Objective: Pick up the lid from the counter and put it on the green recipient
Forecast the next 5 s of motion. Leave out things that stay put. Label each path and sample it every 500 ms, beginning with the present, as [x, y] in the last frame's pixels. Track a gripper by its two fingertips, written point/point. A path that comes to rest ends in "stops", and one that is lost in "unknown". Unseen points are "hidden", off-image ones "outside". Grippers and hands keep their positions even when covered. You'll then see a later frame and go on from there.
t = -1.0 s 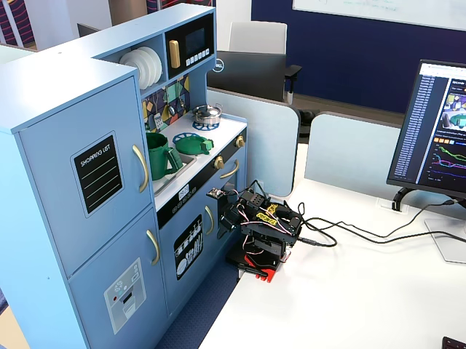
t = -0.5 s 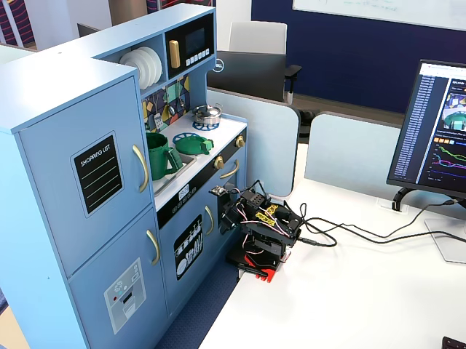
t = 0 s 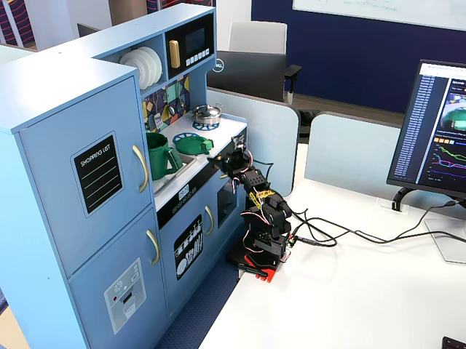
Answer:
green lid with handle: [194, 145] [194, 145] [194, 145] [193, 145] [188, 141] [175, 130] [162, 128] [155, 136] stops
black robot gripper: [208, 159]/[209, 158] [203, 151]/[205, 149] [196, 148]/[205, 143] [196, 146]/[203, 141] [193, 140]/[198, 136] [183, 128]/[187, 125] [172, 125]/[177, 121] [164, 132]/[169, 127] [159, 135]/[167, 129] [162, 143]/[174, 133] [191, 169]/[202, 160]

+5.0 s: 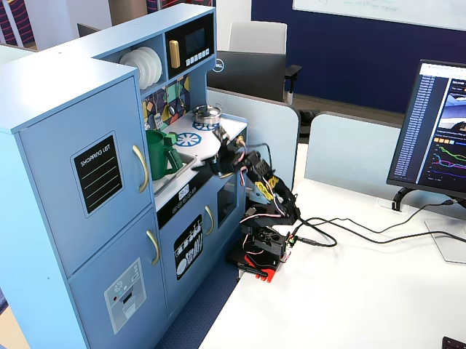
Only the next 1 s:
black robot gripper: [191, 169]/[202, 160] [213, 228]/[216, 225] [220, 238]/[221, 237]

